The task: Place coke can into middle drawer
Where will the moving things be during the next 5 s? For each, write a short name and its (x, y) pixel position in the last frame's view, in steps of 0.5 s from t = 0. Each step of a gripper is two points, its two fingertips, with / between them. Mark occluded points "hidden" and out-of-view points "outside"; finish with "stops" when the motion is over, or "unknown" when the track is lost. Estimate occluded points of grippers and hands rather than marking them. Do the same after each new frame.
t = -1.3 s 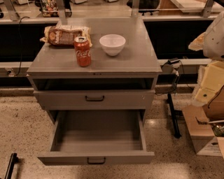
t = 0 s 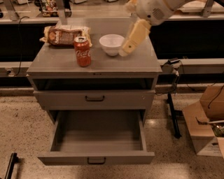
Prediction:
red coke can: (83, 52) (83, 52) (83, 52) (83, 52) (83, 52) (83, 52) (83, 52) (81, 50) (84, 51) (93, 63) (101, 80)
robot gripper: (122, 54)/(127, 7) (98, 50)/(110, 9) (83, 50)/(99, 15) (74, 52)/(91, 23) (71, 53)/(83, 31) (72, 52)/(81, 34) (72, 50)/(78, 37) (71, 47)/(75, 37) (76, 49)/(78, 37) (85, 63)/(85, 48) (94, 82)/(91, 68)

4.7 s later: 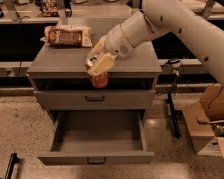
red coke can: (97, 72) (104, 85) (105, 94) (113, 110) (115, 117) (116, 121) (117, 127) (116, 130) (113, 132) (112, 136) (112, 137)
robot gripper: (89, 73)/(88, 58) (96, 87)/(93, 73) (98, 98)/(96, 83) (106, 114)/(105, 98) (108, 121)/(109, 105) (109, 124)/(111, 109) (111, 129)/(114, 116) (110, 131)/(114, 119) (108, 133)/(111, 122) (107, 138)/(112, 124) (108, 143)/(115, 122)

